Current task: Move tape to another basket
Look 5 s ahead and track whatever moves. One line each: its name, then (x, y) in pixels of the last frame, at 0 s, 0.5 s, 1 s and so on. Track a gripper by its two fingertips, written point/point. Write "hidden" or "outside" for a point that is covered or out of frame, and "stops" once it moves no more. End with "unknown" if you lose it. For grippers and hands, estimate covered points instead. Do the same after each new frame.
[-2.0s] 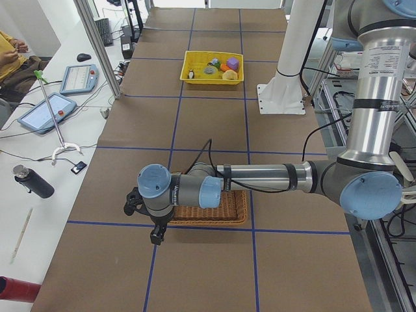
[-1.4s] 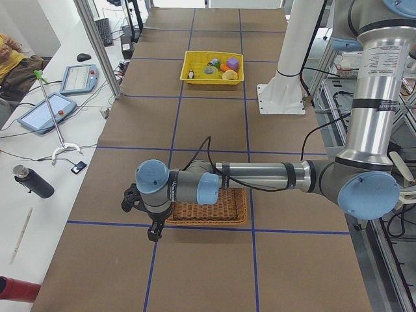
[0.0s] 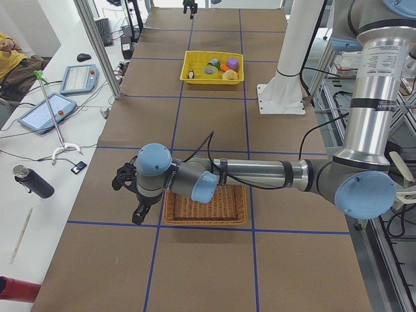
yellow tape roll: (210, 72) (210, 72) (210, 72) (210, 72) (210, 72) (210, 72) (210, 72) (208, 70) (206, 68) stops
robot's left gripper: (140, 220)/(153, 198) (140, 219)/(153, 197) (139, 220)/(152, 198) (140, 221)/(153, 199) (140, 220)/(153, 199) (140, 220)/(153, 199) (140, 220)/(153, 199) (140, 220)/(153, 199) (141, 218)/(154, 197) (138, 205)/(152, 184) (141, 187)/(152, 167)
robot's right gripper: (192, 23)/(186, 18) (200, 43)/(194, 38) (206, 61)/(200, 55) (211, 71)/(205, 65) (211, 72)/(205, 66) (210, 73)/(204, 68) (209, 72)/(207, 70) (205, 64)/(203, 63) (198, 53)/(197, 52) (197, 56)/(196, 55) (203, 68)/(202, 67)

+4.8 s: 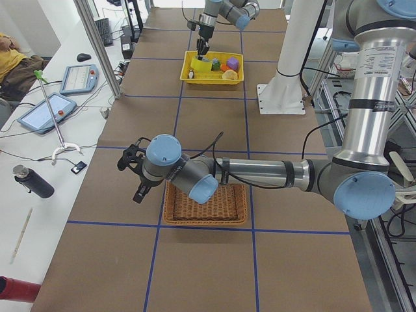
yellow tape roll: (202, 64) (208, 72) (214, 81) (216, 86) (205, 83) (194, 79) hidden hidden hidden (193, 92) (193, 92)
robot's left gripper: (139, 197)/(152, 177) (145, 169)/(154, 148) (160, 136)/(168, 116) (174, 114)/(185, 97) (189, 105)/(200, 91) (190, 104)/(202, 90) (186, 101)/(197, 86) (183, 95)/(194, 80) (178, 96)/(189, 82) stops
robot's right gripper: (199, 62)/(198, 61) (207, 73)/(206, 72) (214, 79)/(212, 78) (216, 86)/(214, 84) (212, 85)/(211, 84) (197, 80)/(196, 78) (180, 80)/(180, 78) (179, 84)/(179, 82) (186, 87)/(186, 85) stops

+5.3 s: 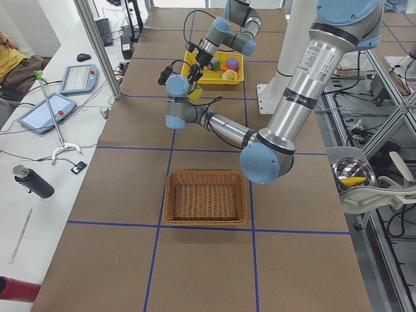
yellow tape roll: (194, 92) (194, 92) (193, 107) (192, 123) (191, 139) (194, 158) (198, 177) (201, 182) (204, 184) stops
robot's left gripper: (183, 94)/(188, 86) (183, 95)/(189, 87) (181, 98)/(187, 89) (175, 114)/(180, 104) (180, 145)/(182, 134) (192, 175)/(192, 163) (196, 191)/(195, 179) (197, 199)/(197, 187) (199, 211)/(201, 190) (189, 208)/(192, 187) (161, 204)/(169, 182)
robot's right gripper: (189, 87)/(187, 85) (193, 83)/(189, 78) (188, 68)/(185, 64) (166, 48)/(164, 42) (165, 36)/(163, 29) (175, 26)/(172, 20) (183, 20)/(180, 15) (185, 20)/(182, 14) stops

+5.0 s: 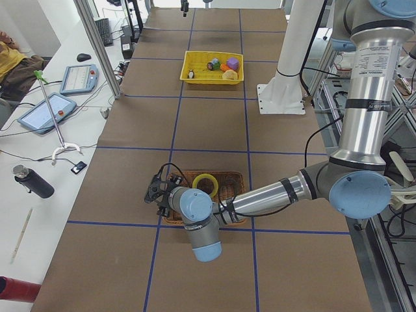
robot's left gripper: (159, 204)/(168, 182) (136, 224)/(150, 203) (120, 251)/(137, 232) (134, 259)/(148, 236) (161, 248)/(169, 224) (167, 242)/(173, 218) (168, 243)/(174, 218) (167, 240)/(174, 215) stops
robot's right gripper: (186, 20)/(184, 15) (189, 20)/(186, 14) (192, 16)/(189, 10) (198, 10)/(196, 5) (204, 9)/(202, 3) (206, 9)/(204, 4) stops

